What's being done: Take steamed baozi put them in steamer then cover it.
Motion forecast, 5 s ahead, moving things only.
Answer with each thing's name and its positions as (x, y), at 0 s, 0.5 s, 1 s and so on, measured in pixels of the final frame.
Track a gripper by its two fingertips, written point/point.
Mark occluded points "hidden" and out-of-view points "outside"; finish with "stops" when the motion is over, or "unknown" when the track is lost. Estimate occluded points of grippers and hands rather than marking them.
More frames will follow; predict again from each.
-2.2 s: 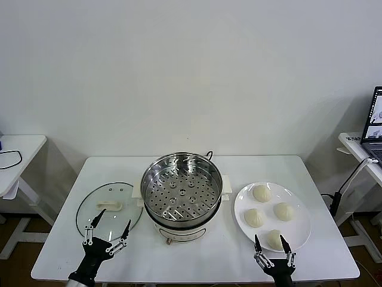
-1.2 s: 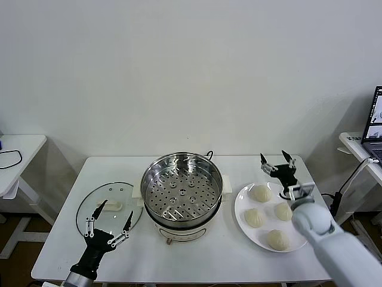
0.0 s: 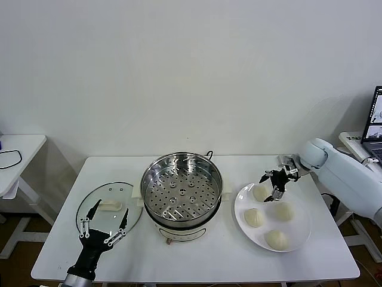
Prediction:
white baozi: (261, 193) (261, 193) (260, 192) (258, 188) (237, 156) (200, 157) (184, 168) (181, 172) stops
robot's right gripper: (264, 184)/(269, 203) (263, 185)/(270, 203) (263, 188)/(269, 202) (259, 177)/(265, 191) (226, 146)/(238, 157) (189, 155)/(205, 160) (178, 168)/(194, 171) (173, 172)/(193, 174) (192, 152)/(212, 162) (236, 164)/(247, 184) (251, 194)/(259, 215)

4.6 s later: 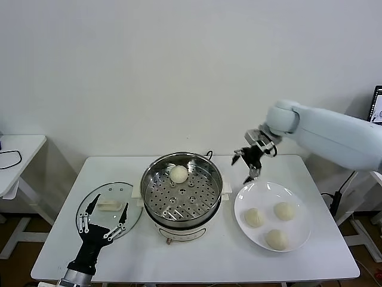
white baozi: (254, 218) (254, 218) (254, 218) (254, 217) (248, 212) (222, 194) (196, 176) (183, 178) (173, 184) (163, 191) (161, 193)
robot's right gripper: (241, 172)/(251, 191) (252, 198)/(259, 218) (256, 207)/(263, 227) (255, 210)/(260, 227) (255, 198)/(261, 213) (236, 160)/(244, 175) (195, 163)/(202, 178) (168, 177)/(175, 191) (161, 183)/(169, 200) (173, 170)/(184, 190) (238, 164)/(252, 184)

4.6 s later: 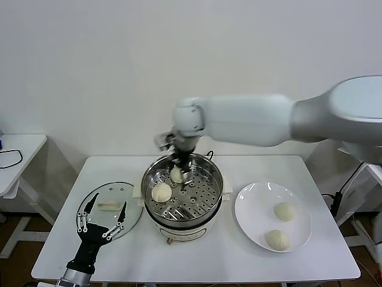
white baozi: (277, 240) (277, 240) (277, 240) (277, 240) (277, 240) (276, 240) (276, 229) (249, 177) (202, 175) (187, 193) (184, 203)
robot's right gripper: (184, 165)/(195, 185) (250, 171)/(264, 191) (275, 209)/(291, 230) (276, 224)/(292, 245) (275, 229)/(290, 249) (275, 232)/(288, 248) (275, 220)/(286, 234) (243, 168)/(257, 180) (197, 172)/(215, 177) (181, 192)/(199, 191) (177, 206)/(195, 203)

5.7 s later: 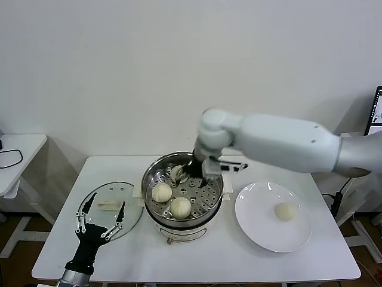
white baozi: (285, 211) (285, 211) (285, 211) (283, 205) (281, 198) (279, 192) (238, 171) (206, 173) (199, 182) (200, 187) (201, 187)
robot's right gripper: (183, 182)/(207, 185) (248, 158)/(263, 176) (284, 188)/(293, 208) (286, 201)/(293, 221) (284, 204)/(290, 222) (280, 189)/(287, 206) (237, 159)/(245, 175) (203, 167)/(212, 182) (198, 176)/(206, 190) (200, 180)/(208, 195) (196, 174)/(206, 193)

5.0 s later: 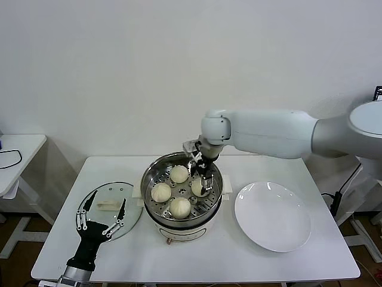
glass lid with white handle: (109, 212) (109, 212) (109, 212) (109, 212) (109, 212) (109, 212) (109, 212) (109, 211) (108, 202) (102, 181) (96, 160)
robot's left gripper: (95, 192)/(125, 201) (93, 189)/(123, 197) (89, 184)/(119, 194) (88, 190)/(110, 202) (93, 203)/(105, 216) (97, 198)/(106, 211) (102, 191)/(110, 203) (106, 184)/(112, 197) (109, 188)/(111, 193) (97, 180)/(98, 181) (87, 141)/(89, 143)
robot's right gripper: (197, 175)/(206, 194) (179, 129)/(179, 152) (236, 89)/(215, 104) (273, 136)/(250, 141) (294, 166)/(270, 165) (303, 177)/(278, 175) (305, 182)/(280, 180) (309, 183)/(284, 180) stops

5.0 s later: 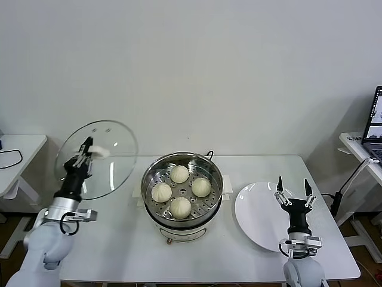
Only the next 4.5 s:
glass lid with white handle: (96, 160) (155, 161) (171, 174) (179, 181) (181, 182) (182, 183) stops
robot's left gripper: (87, 141)/(89, 143) (145, 135)/(147, 137) (170, 148)/(171, 151) (178, 155)/(179, 158) (182, 157)/(183, 159) (183, 159)/(183, 161) (185, 161)/(185, 163) (185, 162)/(185, 164) (183, 159)/(183, 168) (178, 160)/(181, 177)

